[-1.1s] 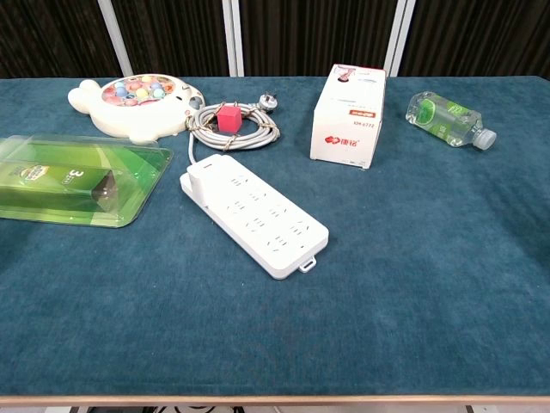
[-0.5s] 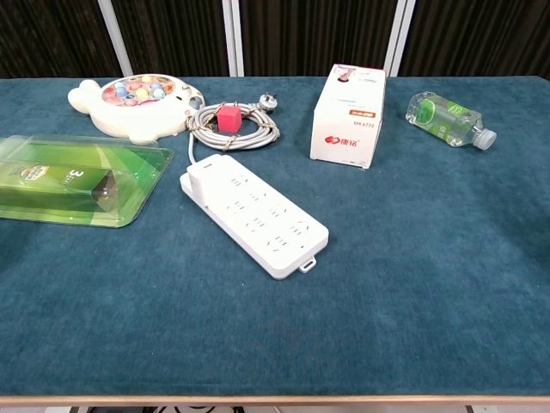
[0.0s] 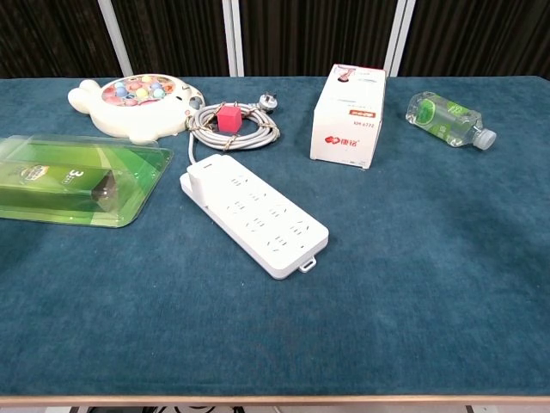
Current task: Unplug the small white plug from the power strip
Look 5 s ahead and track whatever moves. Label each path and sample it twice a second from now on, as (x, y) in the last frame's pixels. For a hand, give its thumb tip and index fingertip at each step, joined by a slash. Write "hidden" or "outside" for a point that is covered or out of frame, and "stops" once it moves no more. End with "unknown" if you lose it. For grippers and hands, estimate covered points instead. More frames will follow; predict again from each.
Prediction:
left robot hand: outside (11, 138)/(46, 21) (53, 137)/(95, 26) (111, 152)/(162, 54) (148, 177)/(203, 90) (169, 193)/(226, 121) (186, 205)/(241, 150) (194, 207)/(235, 166) (202, 207)/(231, 176) (205, 212)/(232, 182) (207, 209)/(234, 180)
right robot hand: outside (455, 244)/(392, 159) (367, 262)/(300, 205) (331, 256)/(265, 222) (316, 260)/(253, 235) (315, 265)/(255, 243) (317, 270)/(257, 247) (321, 267)/(262, 244) (323, 267)/(263, 243) stops

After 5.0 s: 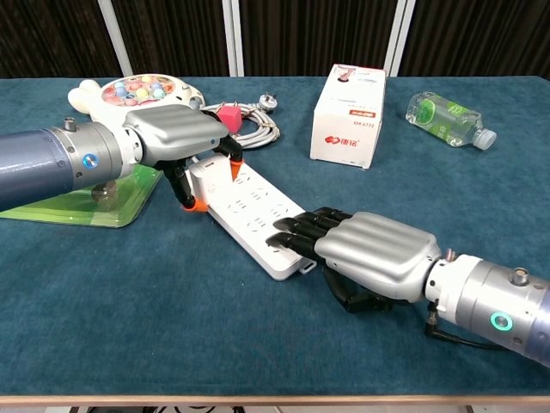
small white plug: (211, 178) (212, 177) (218, 171) (226, 167) (227, 165) (231, 158) (229, 141) (201, 129) (161, 127) (140, 155) (171, 180)
left robot hand: (207, 209)/(234, 180) (207, 208)/(234, 178) (213, 202)/(240, 170) (219, 198)/(248, 162) (219, 196)/(250, 154) (223, 189)/(254, 144) (221, 172)/(252, 122) (192, 159)/(222, 110) (151, 154)/(181, 110) (115, 162)/(147, 113) (81, 151)/(114, 76)
right robot hand: (325, 267)/(266, 242) (323, 268)/(263, 239) (322, 269)/(263, 238) (322, 270)/(262, 238) (319, 273)/(259, 240) (316, 278)/(255, 244) (314, 281)/(253, 250) (321, 259)/(261, 225) (335, 207)/(279, 164) (367, 207)/(319, 137) (440, 174)/(404, 83)

